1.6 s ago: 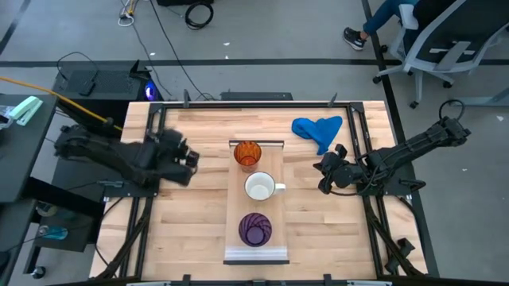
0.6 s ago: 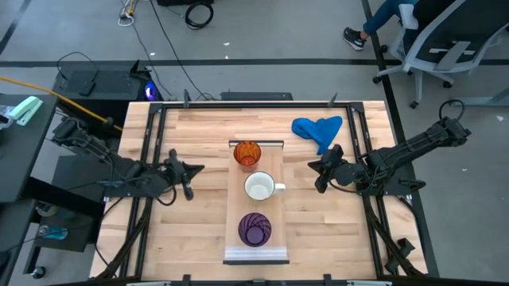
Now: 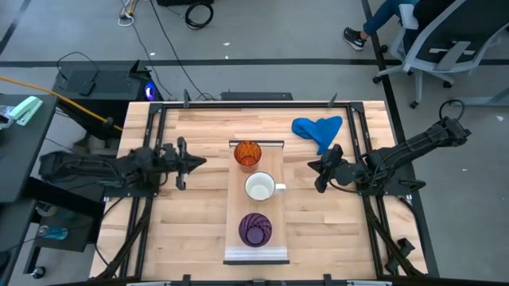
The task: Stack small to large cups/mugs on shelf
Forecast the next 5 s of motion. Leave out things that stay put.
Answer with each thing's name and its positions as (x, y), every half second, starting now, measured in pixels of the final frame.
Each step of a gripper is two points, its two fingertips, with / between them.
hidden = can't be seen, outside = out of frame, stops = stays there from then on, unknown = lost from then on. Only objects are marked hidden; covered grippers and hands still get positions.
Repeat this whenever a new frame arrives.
robot's left gripper: (207, 160)/(207, 160) (213, 161)/(213, 161) (226, 159)/(226, 159) (238, 159)/(238, 159) (244, 161)/(244, 162) (245, 161)/(245, 162) (245, 161)/(245, 162) (245, 161)/(245, 162) (245, 161)/(245, 161) (245, 162)/(245, 163) (244, 156)/(244, 157)

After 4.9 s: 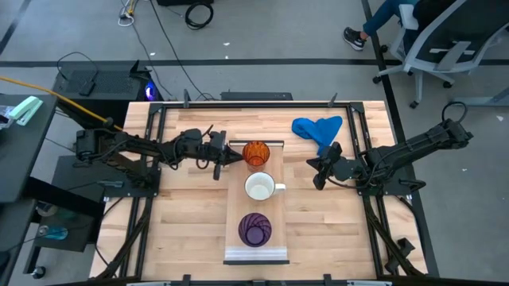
robot's left gripper: (244, 158)/(244, 158) (240, 155)/(240, 155) (219, 149)/(219, 149) (201, 153)/(202, 155) (200, 150)/(200, 151) (199, 149)/(200, 150) (200, 149)/(200, 149) (198, 151)/(198, 151) (207, 128)/(207, 130) (179, 85)/(180, 86) (165, 71)/(166, 72)
robot's right gripper: (307, 162)/(307, 161) (307, 162)/(307, 161) (308, 162)/(308, 162) (310, 164)/(310, 164) (310, 164)/(311, 163) (310, 164)/(311, 163) (312, 182)/(312, 182) (317, 191)/(316, 190) (326, 154)/(326, 153) (340, 100)/(340, 99) (366, 58)/(366, 57)

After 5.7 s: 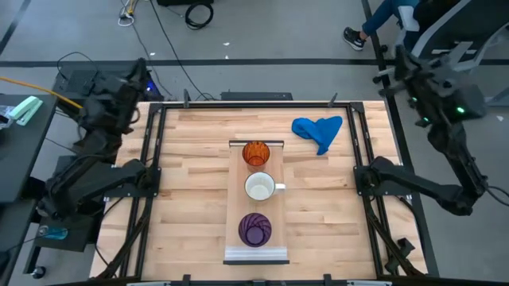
robot's left gripper: (145, 58)/(146, 58) (118, 73)/(120, 73) (108, 85)/(110, 85) (115, 89)/(117, 89) (134, 97)/(136, 98) (150, 101)/(151, 102) (164, 108)/(165, 108) (169, 113)/(170, 114) stops
robot's right gripper: (395, 45)/(395, 45) (436, 73)/(436, 73) (458, 102)/(459, 102) (431, 104)/(432, 104) (390, 93)/(390, 93) (358, 101)/(358, 101) (345, 107)/(345, 107) (338, 114)/(339, 114) stops

